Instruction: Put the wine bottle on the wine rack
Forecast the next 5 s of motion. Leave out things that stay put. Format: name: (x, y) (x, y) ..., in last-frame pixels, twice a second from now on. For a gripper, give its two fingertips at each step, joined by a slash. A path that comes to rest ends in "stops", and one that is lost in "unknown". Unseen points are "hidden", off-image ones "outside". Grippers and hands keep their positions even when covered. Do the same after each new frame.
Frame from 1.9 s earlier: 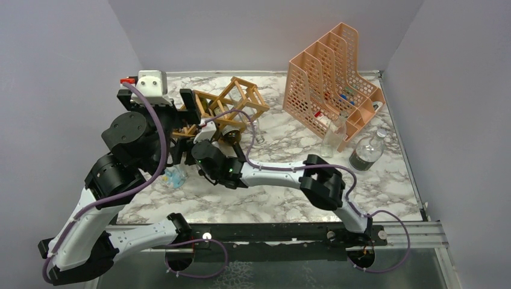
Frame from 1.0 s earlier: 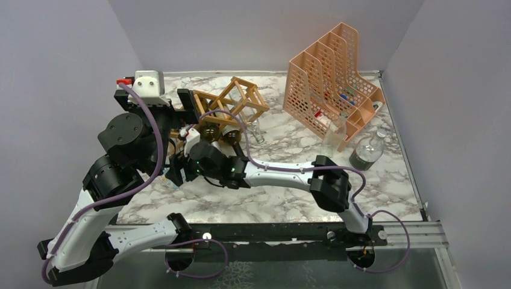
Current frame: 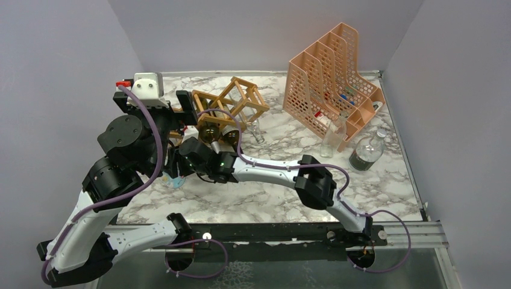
clear square glass bottle: (334, 137) (334, 137) (334, 137) hidden (334, 137) (332, 138) (325, 143) (310, 147) (305, 143) (306, 143) (311, 151)
robot's left gripper: (153, 93)/(191, 93) (156, 92)/(193, 92) (178, 99)/(212, 101) (198, 109)/(229, 112) (216, 109)/(244, 114) (224, 110)/(252, 117) (252, 118)/(275, 130) (285, 135)/(301, 154) (294, 139)/(305, 159) (300, 142)/(307, 156) (300, 137)/(304, 154)
robot's right gripper: (165, 171)/(178, 166) (175, 172)/(192, 164) (216, 149)/(232, 143) (288, 107)/(311, 105) (334, 95)/(358, 99) (334, 115)/(347, 117) (331, 118)/(339, 119) (318, 122)/(325, 121) (313, 125)/(319, 123) (315, 125)/(321, 124) (318, 128)/(333, 123)

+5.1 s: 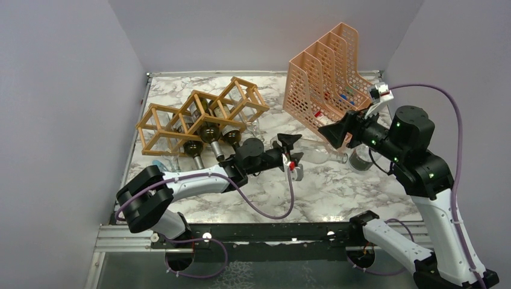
clear square glass bottle: (311, 152) (311, 136) (313, 134) (314, 132) (315, 130) (311, 119) (273, 104) (234, 97) (221, 98) stops
robot's left gripper: (302, 136)/(304, 152) (317, 121)/(313, 133) (320, 125)/(313, 136) (318, 126)/(311, 138) (318, 123)/(311, 139) (289, 101)/(301, 127) (245, 92)/(272, 112) (221, 104)/(251, 114) (202, 107)/(233, 112) (199, 108)/(230, 113) (197, 108)/(228, 113)
robot's right gripper: (320, 127)/(335, 122) (316, 145)/(330, 137) (315, 150)/(328, 143) (313, 153)/(327, 145) (315, 152)/(326, 146) (313, 135)/(325, 131) (284, 117)/(295, 115) (233, 113)/(245, 111) (221, 111)/(233, 111) (217, 111)/(236, 111) (229, 104)/(250, 103)

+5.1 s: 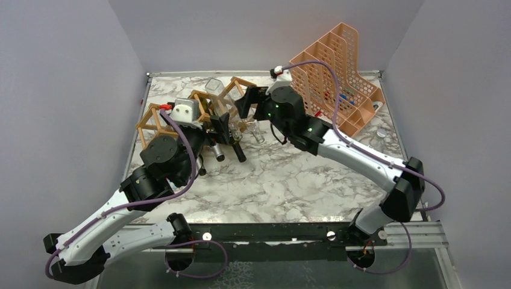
round clear bottle with dark label: (368, 151) (368, 151) (368, 151) (368, 151) (367, 151) (356, 152) (316, 147) (294, 140) (293, 140) (296, 145) (299, 152)
robot's left gripper: (197, 108)/(228, 113) (207, 108)/(238, 114) (215, 108)/(245, 116) (223, 109)/(252, 118) (226, 108)/(255, 118) (231, 108)/(259, 118) (241, 111)/(268, 121) (235, 106)/(262, 113) stops
robot's right gripper: (236, 102)/(258, 101) (300, 99)/(327, 101) (368, 101)/(393, 115) (368, 121)/(390, 136) (374, 133)/(387, 144) (365, 136)/(372, 139) (324, 130)/(331, 131) (299, 118)/(305, 118) (305, 135)/(311, 135) (304, 157)/(304, 157) (303, 164)/(303, 164)

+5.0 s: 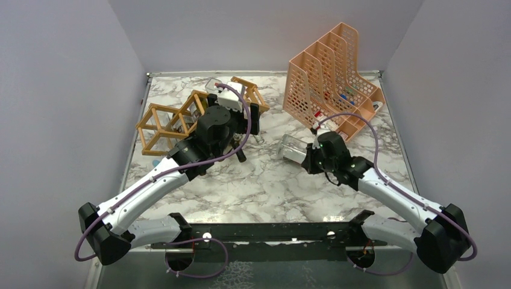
round clear bottle with dark label: (299, 152) (299, 152) (301, 151) (298, 149) (291, 152) (291, 145) (293, 144) (292, 144) (290, 147) (290, 148) (294, 144)
robot's left gripper: (232, 105)/(259, 112) (230, 106)/(257, 112) (230, 107)/(257, 114) (230, 108)/(256, 115) (229, 107)/(256, 115) (252, 120)/(273, 131) (284, 147)/(293, 154) (290, 146)/(298, 150) (292, 154)/(296, 157) (284, 164)/(287, 166) (283, 162)/(287, 164)
robot's right gripper: (303, 164)/(303, 164) (303, 155)/(320, 153) (310, 156)/(330, 156) (300, 161)/(320, 157) (293, 163)/(312, 159) (303, 139)/(319, 139) (318, 132)/(321, 133) (314, 131)/(317, 132) (315, 150)/(320, 151) (309, 161)/(314, 162) (303, 167)/(312, 169)

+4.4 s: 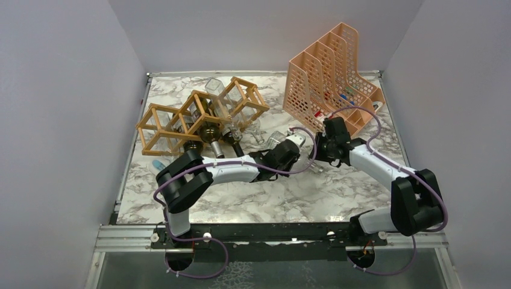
round clear bottle with dark label: (289, 149) (293, 145) (297, 141) (301, 140) (305, 141) (308, 137) (302, 114) (246, 98) (199, 99) (179, 108) (177, 109)
robot's left gripper: (285, 164)/(289, 166) (283, 162)/(287, 165) (284, 159)/(288, 162) (279, 137)/(289, 141) (261, 122)/(279, 129) (248, 118)/(268, 124) (221, 105)/(245, 109) (185, 95)/(212, 96) (156, 102)/(182, 99) (149, 106)/(174, 102) (149, 107)/(174, 103)
robot's right gripper: (310, 157)/(315, 158) (305, 165)/(313, 167) (301, 173)/(312, 174) (300, 170)/(310, 171) (303, 168)/(309, 169) (307, 166)/(314, 166) (300, 142)/(307, 142) (241, 132)/(248, 129) (190, 129)/(197, 127) (177, 140)/(184, 140) (173, 135)/(183, 136)

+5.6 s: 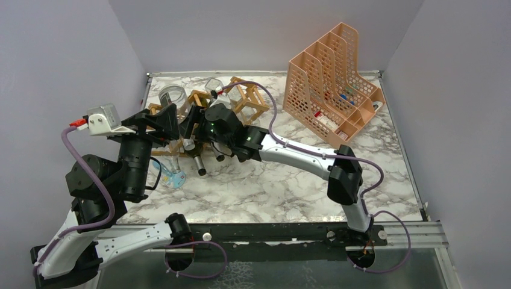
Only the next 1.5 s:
robot's left gripper: (149, 108)/(175, 104) (152, 112)/(178, 108) (155, 120)/(183, 120) (145, 123)/(176, 125)
robot's right gripper: (176, 129)/(193, 131) (206, 130)/(224, 127) (278, 127)/(301, 124) (328, 119)/(353, 120)

